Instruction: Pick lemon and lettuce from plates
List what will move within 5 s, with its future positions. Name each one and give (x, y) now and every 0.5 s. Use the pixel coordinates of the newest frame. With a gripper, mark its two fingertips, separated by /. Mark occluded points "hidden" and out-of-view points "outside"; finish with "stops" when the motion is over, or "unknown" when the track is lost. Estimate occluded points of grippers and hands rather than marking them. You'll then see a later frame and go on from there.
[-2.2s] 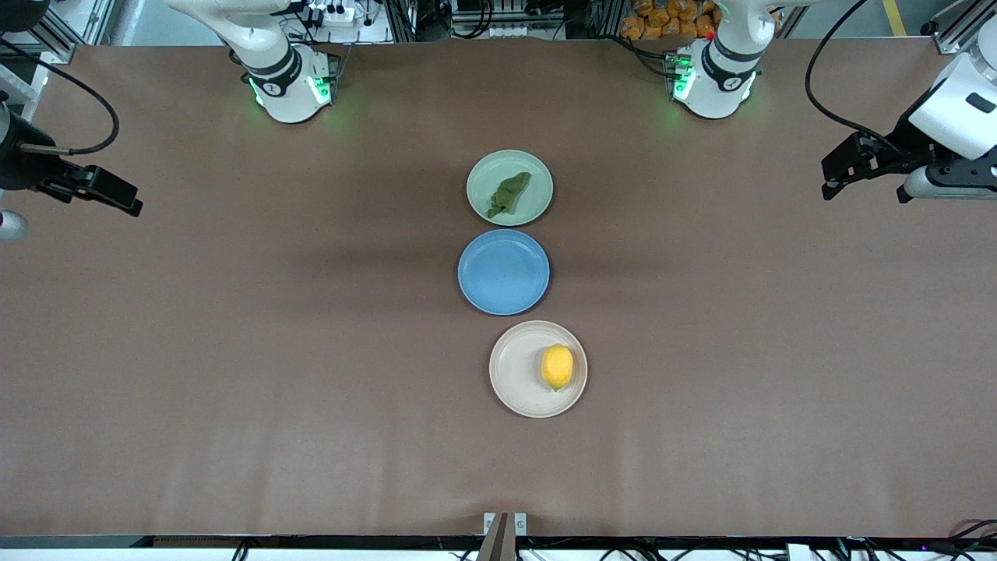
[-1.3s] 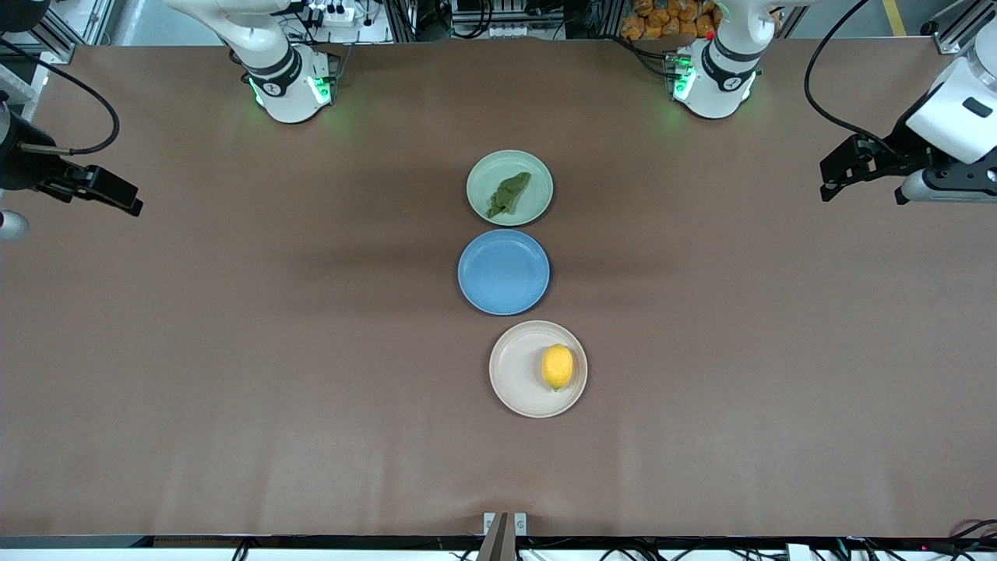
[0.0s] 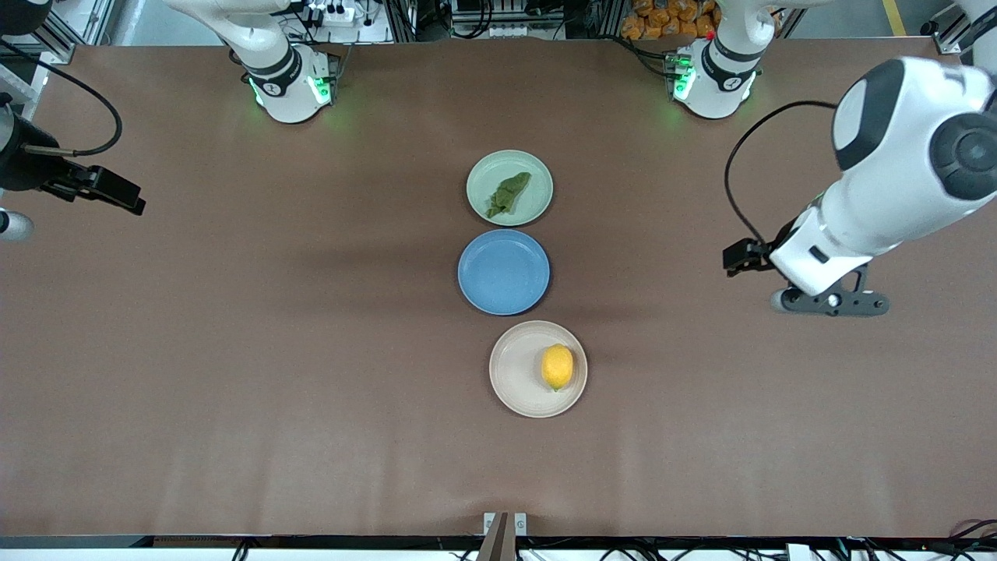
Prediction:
yellow lemon: (558, 368) (558, 368) (558, 368) (558, 368) (558, 368) (558, 368) (558, 369) (558, 370) (564, 374) (570, 378) (582, 376)
robot's left gripper: (730, 273)/(787, 276) (696, 303)/(749, 304) (634, 341)/(682, 337) (595, 355)/(641, 354) (555, 363)/(598, 364) (546, 365)/(589, 366) (536, 363)/(578, 365) (535, 364)/(577, 366) (540, 368)/(569, 370) (543, 377)/(571, 378) (569, 380)/(599, 379)
robot's right gripper: (79, 197)/(141, 209) (121, 183)/(178, 191) (173, 177)/(231, 182) (234, 164)/(290, 171) (281, 164)/(336, 171) (355, 164)/(405, 178) (405, 169)/(450, 185) (447, 169)/(487, 187) (473, 176)/(510, 194) (483, 182)/(517, 199) (488, 183)/(520, 200)

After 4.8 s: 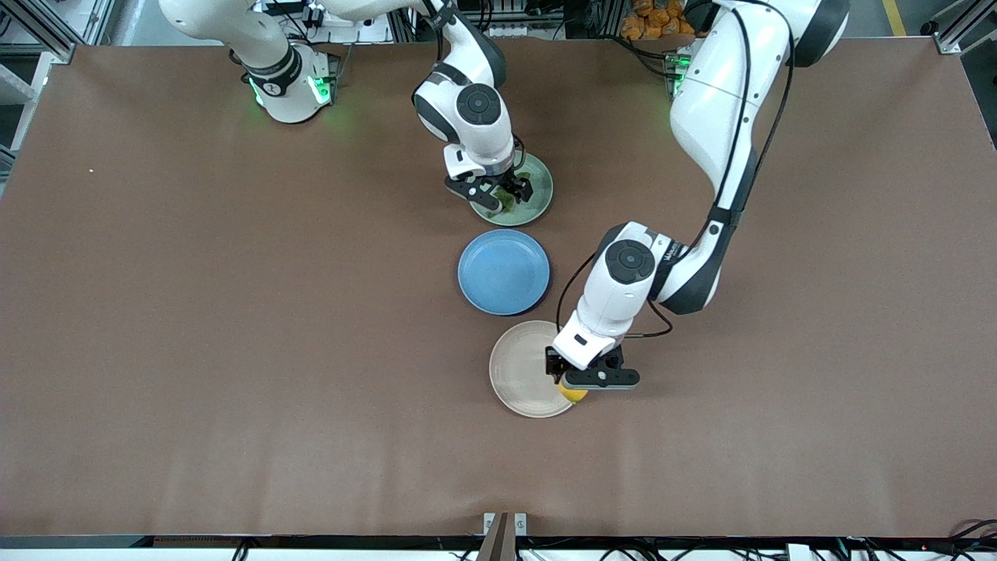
yellow lemon: (573, 380) (595, 369) (633, 360) (682, 357) (725, 350) (751, 344) (748, 343) (737, 347) (734, 355) (727, 349) (732, 346)
green lettuce leaf: (508, 193) (508, 193) (508, 193) (506, 193) (501, 191) (483, 187) (443, 184) (393, 181) (320, 186) (261, 194) (215, 206)
robot's left gripper: (557, 380)/(586, 380) (581, 375)/(612, 374) (620, 362)/(653, 363) (668, 356)/(701, 360) (720, 350)/(753, 358) (737, 341)/(769, 349) (727, 338)/(757, 347) (719, 340)/(754, 350) (716, 343)/(760, 352) (743, 340)/(789, 346) (752, 321)/(799, 325)
robot's right gripper: (486, 183)/(519, 200) (490, 182)/(521, 199) (498, 189)/(521, 202) (509, 196)/(514, 199) (503, 199)/(506, 201) (482, 197)/(485, 199) (451, 190)/(453, 191) (389, 183)/(392, 185) (325, 186)/(327, 187) (260, 193)/(263, 194) (216, 205)/(219, 206)

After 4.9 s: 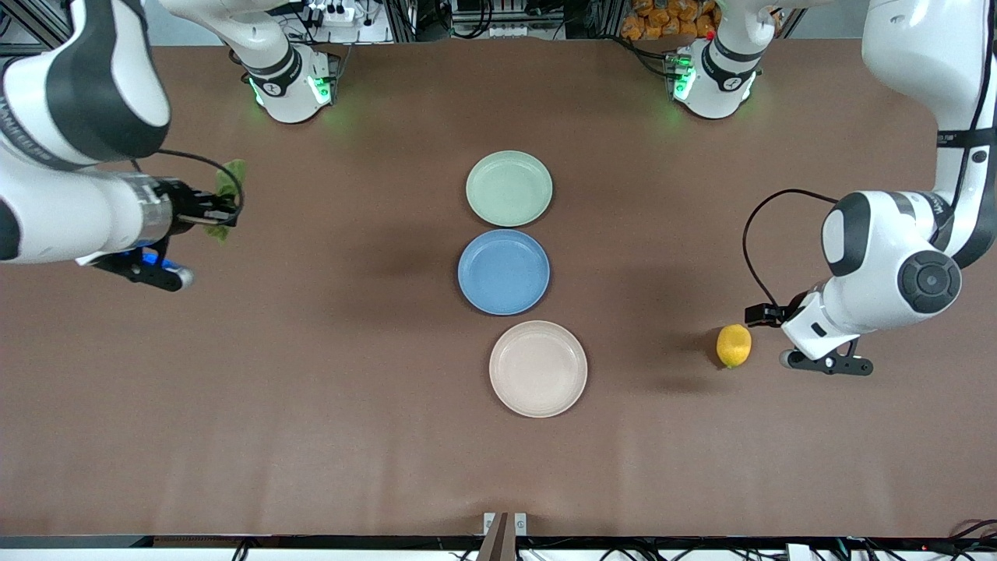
green lettuce leaf: (226, 201) (171, 226) (197, 263) (211, 272) (225, 281) (240, 286) (271, 282) stops
robot's left gripper: (751, 324)/(798, 328) (753, 298)/(801, 301) (755, 261)/(803, 264) (768, 263)/(819, 266) (796, 268)/(852, 270) (817, 242)/(878, 244) (830, 221)/(893, 224) (841, 200)/(907, 203) stops
robot's right gripper: (230, 200)/(233, 200) (176, 226)/(178, 226) (202, 267)/(204, 267) (214, 279)/(216, 279) (231, 285)/(233, 285) (233, 288)/(239, 289) (207, 283)/(243, 292) (189, 280)/(230, 291) (166, 271)/(210, 282) (157, 251)/(206, 260) (154, 233)/(207, 240)

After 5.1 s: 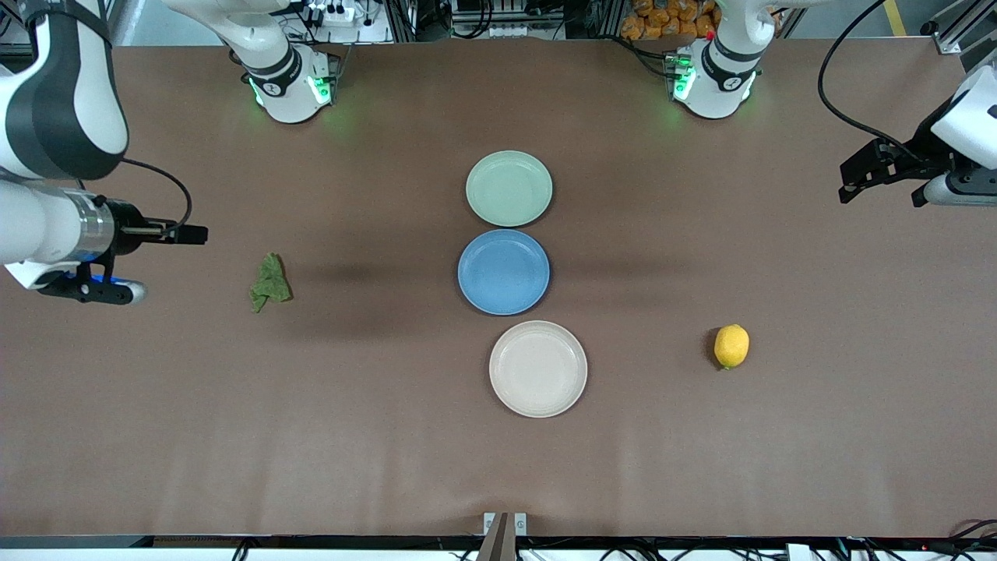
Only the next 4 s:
robot's right gripper: (152, 228)/(205, 235) (142, 206)/(198, 211) (142, 195)/(200, 199) (139, 188)/(198, 192) (127, 188)/(187, 192) (113, 190)/(174, 195) (90, 197)/(150, 204) (87, 203)/(148, 211) (87, 205)/(148, 213)

